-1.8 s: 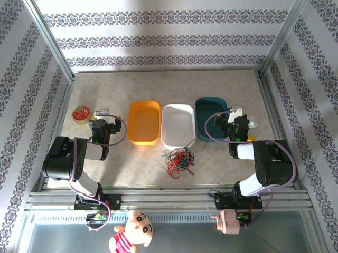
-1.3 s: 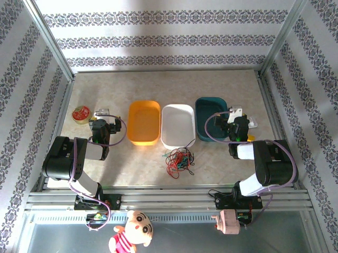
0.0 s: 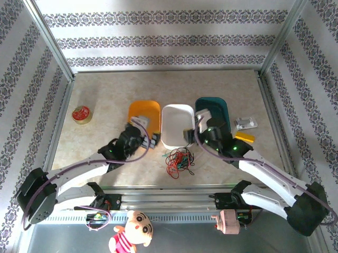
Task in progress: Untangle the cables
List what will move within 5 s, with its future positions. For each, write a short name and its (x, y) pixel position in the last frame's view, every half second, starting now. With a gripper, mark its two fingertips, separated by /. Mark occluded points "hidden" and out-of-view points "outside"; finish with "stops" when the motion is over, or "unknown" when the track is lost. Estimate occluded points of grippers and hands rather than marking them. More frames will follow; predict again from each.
red cable: (178, 160) (178, 160) (179, 160) (186, 151) (193, 142) (204, 126) (215, 108) (225, 80) (224, 88) (213, 110) (210, 114)
red cable: (176, 164) (176, 165) (177, 166) (175, 163) (174, 161) (172, 159) stops
black and green cable bundle: (184, 159) (184, 159) (184, 159) (185, 156) (186, 152) stops
white tray: (178, 126) (178, 126) (178, 126) (178, 124) (178, 121) stops
robot's left gripper: (139, 124)/(157, 131) (161, 146)/(174, 160) (168, 150)/(179, 164) (171, 150)/(182, 164) (175, 149)/(183, 158) (172, 150)/(181, 160) stops
robot's right gripper: (186, 129)/(199, 124) (184, 155)/(189, 153) (187, 152)/(187, 152) (190, 132)/(190, 132) (204, 112)/(204, 112) (226, 92)/(226, 92) (258, 59)/(258, 59) (256, 36)/(256, 36) (250, 44)/(250, 44) (229, 104)/(229, 104) (225, 119)/(225, 119)

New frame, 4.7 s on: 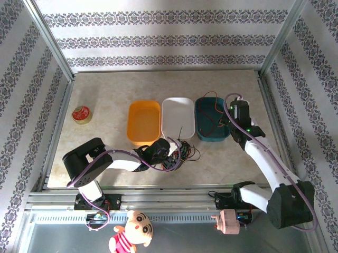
red cable: (171, 159) (171, 159) (170, 158) (170, 158) (170, 158) (169, 157) (170, 151) (177, 138) (184, 126) (191, 117) (199, 107)
black and green cable bundle: (185, 150) (185, 150) (186, 151) (186, 151) (186, 152) (186, 152) (186, 152) (187, 151) (188, 152) (190, 154) (192, 156)
robot's left gripper: (170, 149)/(180, 161) (170, 149)/(180, 161) (167, 145)/(179, 157) (150, 131)/(167, 137) (124, 134)/(142, 131) (124, 135)/(143, 133) (137, 135)/(155, 138) (152, 141)/(167, 149) (164, 143)/(176, 152) (165, 147)/(176, 156) (170, 149)/(173, 152)
robot's right gripper: (228, 113)/(228, 113) (223, 123)/(223, 123) (217, 118)/(227, 122) (179, 136)/(189, 132) (161, 156)/(168, 150) (161, 154)/(164, 151) (168, 140)/(168, 140) (180, 126)/(180, 126) (183, 119)/(183, 119) (196, 102)/(196, 102) (200, 97)/(200, 97)

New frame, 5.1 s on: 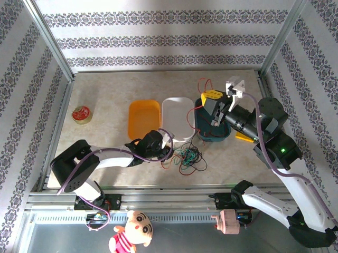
red cable: (200, 105) (204, 114) (208, 122) (209, 122) (210, 122) (211, 122) (212, 121) stops
red cable: (180, 163) (180, 163) (180, 163) (180, 163) (180, 163) (180, 163) (180, 163) (180, 163) (181, 162) (183, 150) (194, 137)
robot's left gripper: (168, 147)/(173, 151) (159, 140)/(167, 144) (158, 140)/(167, 145) (161, 142)/(170, 150) (164, 149)/(173, 157) (165, 150)/(174, 159) (153, 135)/(167, 142) (137, 131)/(155, 133) (141, 133)/(158, 136) (152, 133)/(169, 139) (162, 137)/(177, 147)
robot's right gripper: (202, 94)/(203, 94) (221, 77)/(221, 77) (214, 106)/(214, 106) (211, 117)/(211, 117) (213, 124)/(213, 124) (212, 123)/(217, 125) (200, 113)/(210, 113) (178, 149)/(185, 146) (182, 148)/(182, 148) (184, 114)/(184, 114) (193, 97)/(193, 97)

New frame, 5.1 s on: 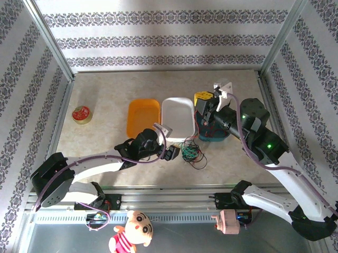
red cable: (196, 134) (203, 119) (209, 104) (209, 110) (208, 116) (208, 118) (208, 117) stops
green cable: (187, 151) (185, 155) (183, 160) (183, 160) (183, 160) (183, 160) (183, 160) (182, 160) (180, 160) (174, 154) (169, 147)
robot's left gripper: (165, 137)/(178, 148) (170, 138)/(182, 150) (166, 137)/(179, 147) (165, 137)/(179, 147) (165, 137)/(179, 147) (164, 139)/(178, 149) (163, 142)/(176, 151) (168, 150)/(171, 152) (170, 145)/(170, 145) (153, 126)/(153, 126) (138, 117)/(138, 117)
robot's right gripper: (195, 95)/(195, 95) (200, 90)/(200, 90) (229, 62)/(229, 62) (221, 93)/(221, 93) (215, 119)/(215, 119) (213, 122)/(221, 124) (220, 117)/(230, 120) (189, 137)/(198, 135) (185, 155)/(193, 153) (186, 153)/(194, 152) (188, 152)/(196, 152)

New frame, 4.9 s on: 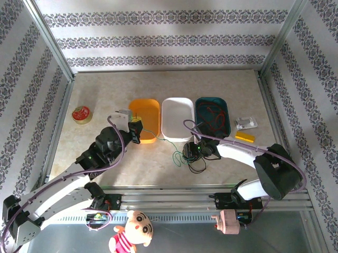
green cable: (169, 148) (169, 144) (169, 142) (167, 139) (165, 137) (170, 139) (174, 141) (174, 142) (173, 142) (175, 140) (178, 137)
black and green cable bundle: (193, 158) (188, 158) (185, 159) (186, 159) (186, 159) (185, 158) (185, 157) (185, 157) (185, 157) (187, 157) (188, 156)
robot's left gripper: (140, 118)/(140, 118) (151, 115)/(151, 115) (156, 121)/(156, 121) (154, 118)/(154, 118) (135, 102)/(135, 102) (141, 99)/(141, 99) (162, 119)/(162, 119) (162, 122)/(162, 122) (161, 121)/(161, 121) (146, 109)/(146, 109) (150, 102)/(150, 102)
robot's right gripper: (188, 152)/(196, 152) (190, 150)/(200, 149) (187, 147)/(201, 145) (181, 155)/(195, 152) (182, 153)/(196, 152) (183, 153)/(196, 152) (188, 151)/(201, 149) (189, 148)/(203, 146) (182, 150)/(196, 147) (184, 148)/(198, 146) (188, 148)/(202, 147)

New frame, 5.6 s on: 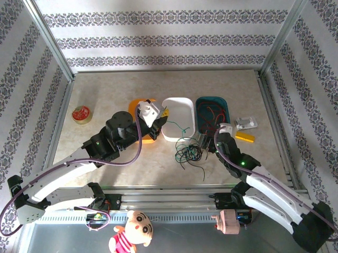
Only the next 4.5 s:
green cable: (181, 133) (179, 129) (180, 129) (174, 142) (166, 159) (162, 164) (162, 160) (161, 157) (163, 145) (161, 137)
robot's left gripper: (168, 112)/(168, 112) (166, 108)/(166, 108) (164, 107)/(164, 107) (183, 115)/(184, 118) (187, 123)/(187, 123) (149, 133)/(160, 137) (124, 126)/(139, 125) (133, 127)/(149, 129) (142, 123)/(157, 125) (150, 121)/(163, 121)
robot's right gripper: (203, 136)/(218, 138) (200, 140)/(215, 141) (201, 143)/(215, 144) (207, 137)/(221, 141) (202, 145)/(216, 146) (171, 162)/(182, 154) (161, 170)/(166, 163) (161, 159)/(161, 159) (161, 139)/(161, 139) (160, 126)/(160, 126)

